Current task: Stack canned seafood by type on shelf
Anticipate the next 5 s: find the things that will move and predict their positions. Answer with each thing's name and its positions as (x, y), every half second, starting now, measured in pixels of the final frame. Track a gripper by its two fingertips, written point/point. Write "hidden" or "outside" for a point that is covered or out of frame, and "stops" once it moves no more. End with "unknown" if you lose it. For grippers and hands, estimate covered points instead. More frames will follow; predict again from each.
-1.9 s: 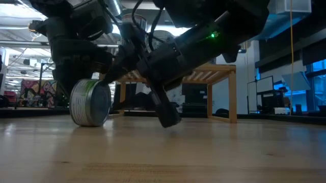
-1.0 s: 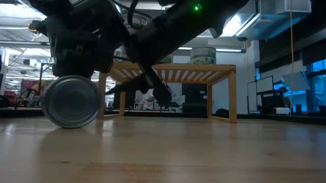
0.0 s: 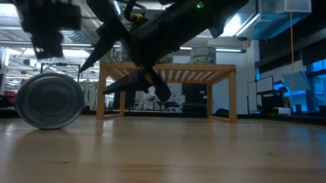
green and white seafood can: (50, 101) (47, 101) (48, 101) (47, 101) (47, 101) (48, 101) (48, 100) (47, 100) (55, 92) (89, 49) (100, 25)
robot's left gripper: (62, 62)/(62, 62) (1, 31)/outside outside (34, 83)/(20, 70) (41, 87)/(27, 75) (49, 83)/(37, 70) (57, 83)/(48, 71) (57, 95)/(45, 88) (60, 91)/(51, 87) (98, 39)/(90, 33) (111, 13)/(104, 3)
robot's right gripper: (84, 71)/(104, 91) (90, 52)/(110, 73) (84, 42)/(104, 66) (98, 61)/(118, 78) (98, 61)/(118, 78) (98, 72)/(119, 87) (101, 72)/(121, 86) (100, 73)/(121, 87) (106, 52)/(123, 68) (119, 16)/(130, 22) outside/(135, 9)

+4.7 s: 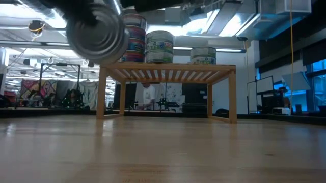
green and white seafood can: (98, 35) (101, 19) (107, 8) (126, 2) (174, 0) (203, 13) (205, 31) (205, 38) stops
robot's left gripper: (102, 31)/(94, 23) (109, 8)/outside outside outside outside outside outside outside stops
robot's right gripper: (125, 7)/(138, 13) (120, 0)/(135, 9) outside/(122, 5) outside/(123, 2) outside (205, 5)/outside (205, 35)/(206, 31) (204, 41)/(205, 37) stops

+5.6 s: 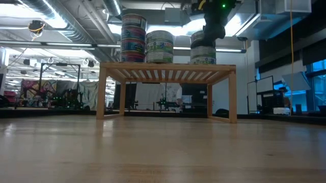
robot's left gripper: outside outside outside outside outside outside outside (79, 4)/(79, 4) (83, 33)/(83, 33) (80, 42)/(80, 42) (84, 46)/(84, 46)
robot's right gripper: (203, 47)/(204, 40) (203, 47)/(204, 40) (209, 46)/(208, 40) (212, 45)/(211, 39) (215, 40)/(213, 35) (217, 38)/(216, 34) (231, 10)/(232, 11) (243, 20)/(242, 25) (227, 46)/(226, 47) (232, 62)/(231, 62) (232, 55)/(232, 55)

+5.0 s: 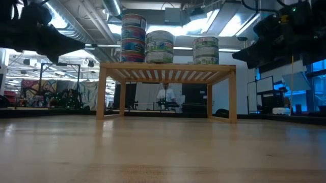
robot's left gripper: (84, 46)/(84, 46) (88, 52)/(88, 52) stops
robot's right gripper: (232, 55)/(232, 55) (241, 68)/(240, 68) (246, 62)/(246, 62) (249, 62)/(249, 62) (254, 63)/(254, 63) (251, 56)/(251, 56) stops

